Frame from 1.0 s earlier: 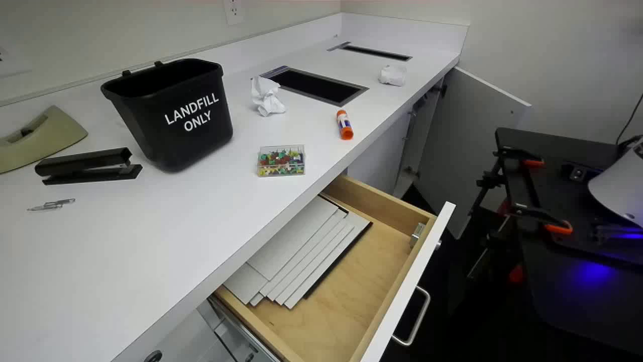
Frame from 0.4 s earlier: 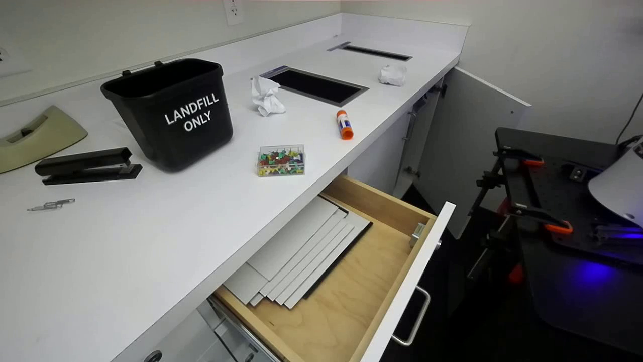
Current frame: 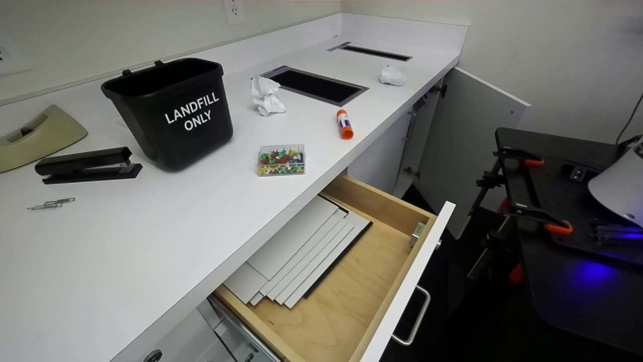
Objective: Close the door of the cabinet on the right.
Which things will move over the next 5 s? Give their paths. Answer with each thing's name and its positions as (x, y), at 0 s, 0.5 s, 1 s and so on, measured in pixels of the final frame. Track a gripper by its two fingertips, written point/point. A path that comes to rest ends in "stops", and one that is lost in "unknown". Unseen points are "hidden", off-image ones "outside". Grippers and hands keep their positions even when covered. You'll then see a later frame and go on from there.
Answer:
gripper: outside outside (518, 16)/(497, 19) (520, 16)/(496, 16) (540, 40)/(510, 34) (543, 69)/(512, 60) (542, 73)/(511, 65) (545, 80)/(527, 75) (540, 91)/(539, 91) (529, 103)/(529, 103) (511, 107)/(510, 107)

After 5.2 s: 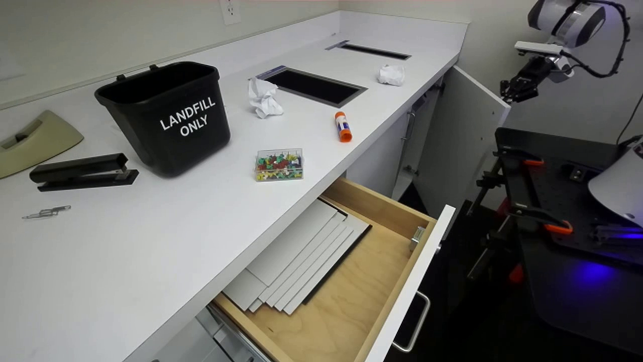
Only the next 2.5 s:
white cabinet door: (459, 144) (443, 140) (429, 137) (425, 136) (420, 134) (419, 133)
gripper: (499, 109)/(498, 109) (460, 107)/(460, 107) (441, 103)/(441, 103) (438, 101)/(438, 101) (438, 103)/(438, 103) (474, 87)/(474, 87)

